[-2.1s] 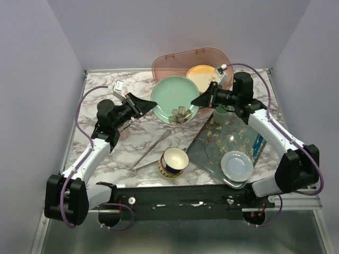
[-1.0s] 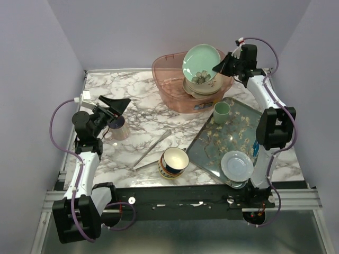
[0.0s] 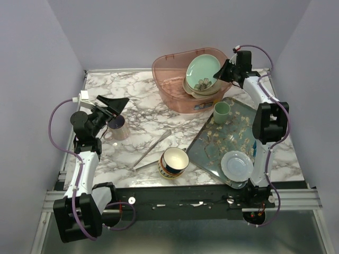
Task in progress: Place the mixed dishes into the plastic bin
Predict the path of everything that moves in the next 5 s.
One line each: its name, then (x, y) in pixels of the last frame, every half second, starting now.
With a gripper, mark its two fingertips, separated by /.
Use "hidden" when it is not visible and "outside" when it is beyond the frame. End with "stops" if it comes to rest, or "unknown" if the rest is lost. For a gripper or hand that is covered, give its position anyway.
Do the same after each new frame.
robot's left gripper: (121, 104)/(127, 98) (121, 104)/(127, 97) (120, 104)/(126, 97) (119, 103)/(125, 97) (118, 103)/(124, 97) (117, 102)/(123, 96) (117, 102)/(123, 96) (116, 102)/(122, 95) (116, 101)/(121, 95) stops
robot's right gripper: (215, 76)/(215, 76) (214, 74)/(216, 75) (213, 73)/(216, 75) (212, 73)/(217, 75) (212, 72)/(218, 76) (210, 72)/(218, 76) (206, 74)/(217, 79) (206, 74)/(218, 80) (205, 77)/(218, 82) stops

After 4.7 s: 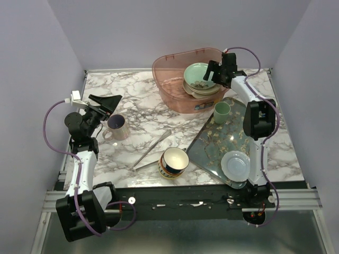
robot's left gripper: (115, 101)/(120, 95) (113, 101)/(118, 94) (112, 103)/(118, 96) (113, 101)/(122, 97) (128, 107)/(141, 109) (142, 122)/(156, 126) (153, 135)/(169, 140) (164, 146)/(174, 150) (166, 148)/(170, 151) (166, 150)/(168, 151) (167, 151)/(167, 151)
robot's right gripper: (205, 78)/(219, 82) (206, 75)/(221, 77) (208, 69)/(224, 63) (207, 98)/(216, 84) (212, 115)/(221, 99) stops

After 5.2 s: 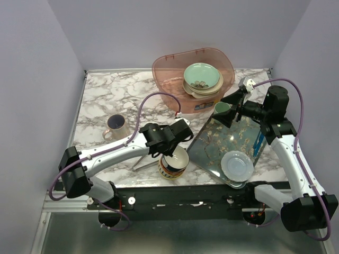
dark bowl with cream interior: (175, 159) (175, 147) (167, 117) (174, 83) (180, 68) (176, 71) (175, 77) (175, 78) (175, 79) (175, 80) (173, 82)
robot's left gripper: (167, 150)/(167, 150) (164, 140)/(164, 140) (155, 114)/(155, 114) (161, 80)/(161, 80) (169, 63)/(169, 63) (164, 68)/(164, 68) (163, 75)/(163, 75) stops
robot's right gripper: (213, 115)/(221, 100) (213, 115)/(221, 100) (214, 114)/(222, 99) (214, 114)/(223, 99) (216, 113)/(224, 99) (216, 113)/(225, 98) (217, 113)/(226, 98) (217, 113)/(226, 98) (218, 112)/(228, 98) stops

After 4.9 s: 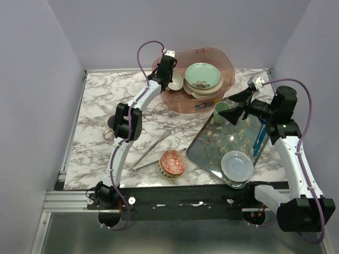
robot's left gripper: (163, 76)/(164, 76) (161, 75)/(168, 76) (155, 59)/(171, 60) (144, 55)/(163, 56) (126, 70)/(145, 68) (124, 97)/(142, 99) (119, 104)/(138, 106) stops
robot's right gripper: (219, 112)/(229, 98) (220, 112)/(229, 98) (220, 112)/(229, 98) (219, 117)/(226, 101) (218, 126)/(220, 108) (210, 128)/(212, 108) (190, 138)/(188, 119) (178, 149)/(175, 136) (175, 153)/(173, 145) (174, 155)/(172, 149) (172, 153)/(172, 152)

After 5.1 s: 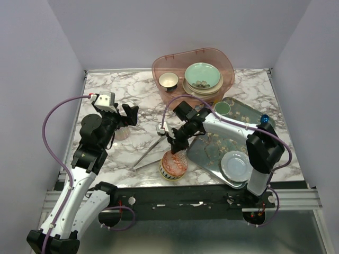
red patterned bowl: (174, 164) (175, 162) (177, 159) (180, 143) (180, 133) (181, 130) (182, 129) (180, 124) (175, 115) (177, 86) (179, 57)
robot's left gripper: (118, 103)/(137, 106) (119, 103)/(138, 106) (125, 103)/(143, 107) (140, 107)/(154, 110) (161, 116)/(177, 119) (165, 123)/(177, 126) (166, 124)/(172, 127) (170, 122)/(170, 122) (163, 112)/(163, 112) (158, 72)/(158, 72) (166, 58)/(166, 58)
robot's right gripper: (172, 153)/(172, 152) (172, 151)/(172, 150) (175, 149)/(175, 149) (181, 131)/(181, 131) (184, 122)/(184, 122) (186, 118)/(186, 118) (186, 118)/(186, 118) (189, 118)/(189, 118) (198, 114)/(204, 102) (202, 121)/(206, 109) (201, 123)/(205, 110)

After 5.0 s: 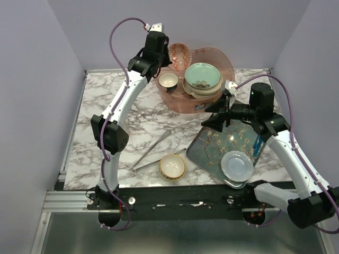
red patterned bowl: (179, 57) (177, 64) (175, 70) (174, 72) (172, 70) (172, 70) (172, 72) (172, 73) (171, 75) (169, 78) (170, 79)
robot's left gripper: (166, 58)/(166, 58) (165, 65)/(165, 65) (163, 71)/(163, 71) (162, 73)/(162, 73) (160, 72)/(160, 72) (161, 72)/(161, 72) (160, 72)/(161, 72) (160, 73)/(162, 72) (160, 73)/(162, 72) stops

